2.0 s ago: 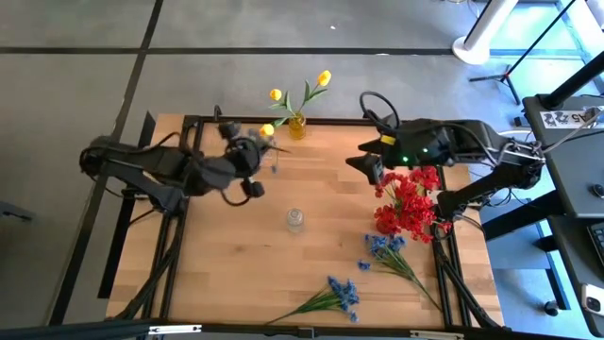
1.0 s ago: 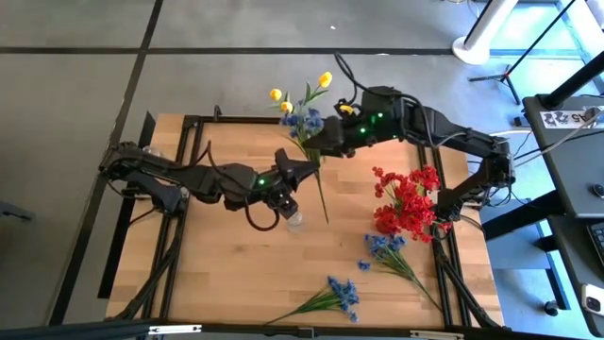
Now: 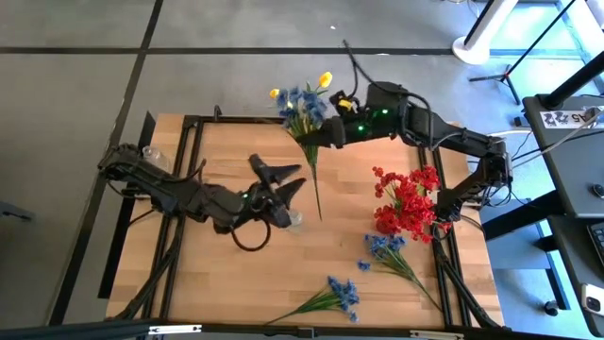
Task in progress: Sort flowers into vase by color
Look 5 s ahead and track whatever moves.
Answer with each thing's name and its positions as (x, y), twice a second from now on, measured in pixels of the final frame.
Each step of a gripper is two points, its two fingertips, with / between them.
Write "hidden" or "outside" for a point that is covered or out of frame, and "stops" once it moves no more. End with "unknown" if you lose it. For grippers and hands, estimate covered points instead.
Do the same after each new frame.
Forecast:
blue flower bunch: (305, 127) (298, 150) (282, 182) (284, 187) (285, 192) (287, 194) stops
blue flower bunch: (327, 299) (327, 299) (327, 299) (327, 299) (327, 299) (327, 299) (327, 299) (327, 299) (327, 299) (327, 299) (324, 276)
robot's left gripper: (302, 167)/(306, 179) (256, 210)/(261, 224) (263, 246)/(266, 257) (262, 243)/(266, 255) (262, 242)/(267, 253) (263, 236)/(267, 247) (262, 231)/(266, 243) (281, 279)/(281, 291) (313, 292)/(315, 306) (314, 297)/(316, 309) (312, 294)/(313, 295)
robot's right gripper: (297, 140)/(297, 140) (293, 161)/(293, 161) (273, 187)/(273, 187) (278, 193)/(278, 192) (280, 198)/(280, 195) (288, 200)/(291, 181) (312, 217)/(312, 194) (350, 277)/(349, 255) (367, 278)/(369, 258) (364, 273)/(367, 254) (352, 256)/(359, 240)

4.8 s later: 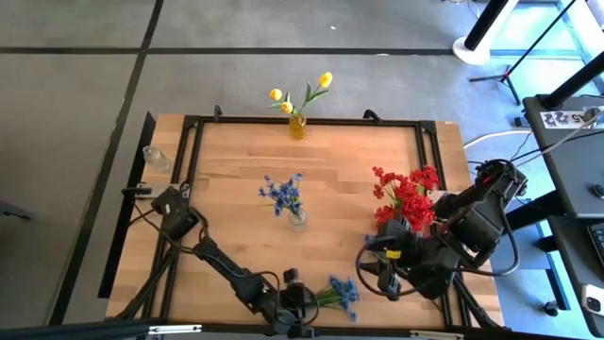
blue flower bunch: (327, 297) (320, 244) (302, 205) (306, 199) (314, 201) (309, 205) (300, 226) (295, 220) (291, 213) (294, 200) (295, 190)
robot's left gripper: (312, 294)/(313, 303) (310, 262)/(311, 262) (290, 219)/(290, 219) (295, 217)/(295, 218) (303, 216)/(303, 218) (312, 221)/(312, 229) (317, 240)/(316, 247) (316, 234)/(316, 234) (307, 219)/(307, 219) (311, 197)/(311, 198) (301, 193)/(302, 194)
robot's right gripper: (358, 265)/(364, 248) (346, 248)/(353, 233) (344, 247)/(351, 230) (319, 242)/(323, 222) (299, 222)/(301, 202) (301, 215)/(301, 214) (301, 238)/(301, 236) (302, 241)/(301, 228) (332, 224)/(333, 200) (341, 222)/(345, 198) (345, 220)/(349, 196)

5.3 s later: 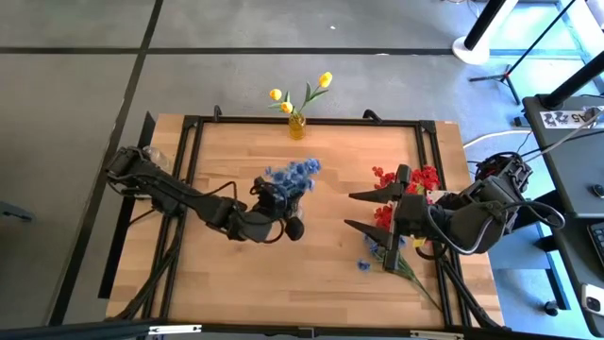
blue flower bunch: (295, 184) (298, 192) (296, 198) (294, 204) (292, 208) (296, 204) stops
robot's left gripper: (303, 191)/(304, 191) (301, 197)/(304, 201) (290, 205)/(295, 214) (281, 207)/(286, 215) (283, 206)/(288, 214) (292, 211)/(294, 217) (297, 204)/(297, 204) (292, 205)/(295, 210) (269, 205)/(268, 214) stops
robot's right gripper: (345, 220)/(349, 197) (345, 224)/(349, 200) (346, 227)/(350, 205) (348, 228)/(351, 206) (347, 231)/(351, 210) (348, 231)/(351, 210) (348, 233)/(352, 212) (350, 239)/(353, 218) (347, 247)/(350, 227) (364, 303)/(362, 283) outside

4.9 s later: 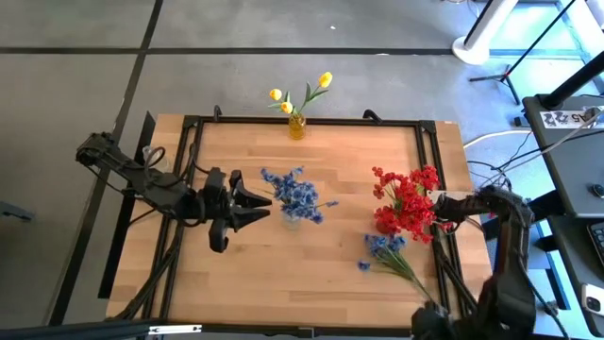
blue flower bunch: (395, 262) (395, 262) (395, 262) (390, 263) (362, 270) (312, 255) (290, 225) (288, 223) (287, 220) (284, 218) (279, 215)
robot's left gripper: (272, 203)/(270, 212) (282, 212)/(281, 221) (268, 244)/(265, 254) (267, 239)/(265, 249) (267, 238)/(266, 248) (250, 252)/(247, 262) (268, 235)/(268, 249) (296, 233)/(293, 252) (300, 229)/(297, 247) (301, 223)/(299, 241) (301, 227)/(301, 228)
robot's right gripper: outside (398, 306)/(409, 295) (397, 292)/(411, 278) (387, 284)/(398, 275) (371, 293)/(371, 292) (318, 273)/(318, 272) (294, 240)/(294, 239) (293, 242)/(293, 241) (291, 233)/(291, 233) (289, 233)/(289, 233) (287, 236)/(289, 226)

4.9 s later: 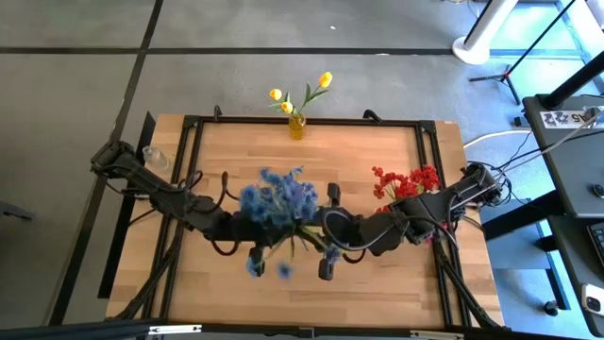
blue flower bunch: (285, 191) (285, 191) (285, 191) (285, 191) (282, 191) (279, 190) (279, 187) (277, 185) (269, 186) (262, 187) (258, 189)
blue flower bunch: (300, 202) (300, 202) (300, 202) (300, 202) (301, 199) (301, 195) (300, 191) (296, 188) (290, 191) (283, 193) (281, 196)
blue flower bunch: (278, 216) (281, 212) (284, 208) (287, 204) (293, 199) (295, 195) (290, 194) (285, 208) (280, 210) (274, 210) (270, 213)
robot's left gripper: (303, 227)/(303, 228) (268, 209)/(269, 210) (281, 212)/(281, 212) (291, 208)/(291, 208) (300, 200)/(300, 200) (301, 200)/(301, 201) (297, 200)/(297, 201) (291, 205)/(293, 210) (289, 209)/(292, 219) (280, 212)/(285, 221) (273, 215)/(276, 225)
robot's right gripper: (288, 233)/(289, 227) (311, 244)/(314, 214) (327, 244)/(335, 214) (329, 244)/(337, 215) (330, 248)/(338, 218) (329, 251)/(337, 222) (330, 256)/(337, 227) (332, 254)/(339, 227) (332, 257)/(338, 231) stops

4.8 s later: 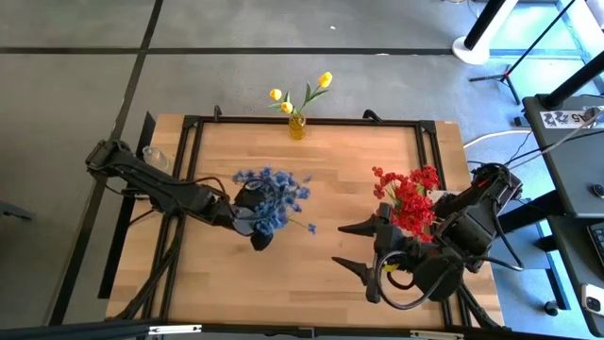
blue flower bunch: (282, 195) (279, 199) (277, 203) (274, 207) stops
blue flower bunch: (272, 210) (267, 218) (262, 226) (257, 233) stops
robot's left gripper: (274, 214)/(278, 223) (271, 221)/(273, 226) (267, 220)/(270, 233) (252, 224)/(254, 240) (234, 224)/(236, 239) (254, 171)/(254, 179) (220, 143)/(220, 143) (193, 130)/(193, 131) (201, 149)/(201, 150) (237, 184)/(237, 185) (239, 200)/(239, 201)
robot's right gripper: (332, 257)/(338, 230) (333, 260)/(339, 232) (332, 258)/(339, 231) (326, 256)/(333, 230) (313, 247)/(317, 220) (313, 193)/(313, 174) (324, 146)/(324, 145) (360, 105)/(363, 101) (420, 115)/(423, 114) (399, 144)/(401, 142) (385, 161)/(387, 158)

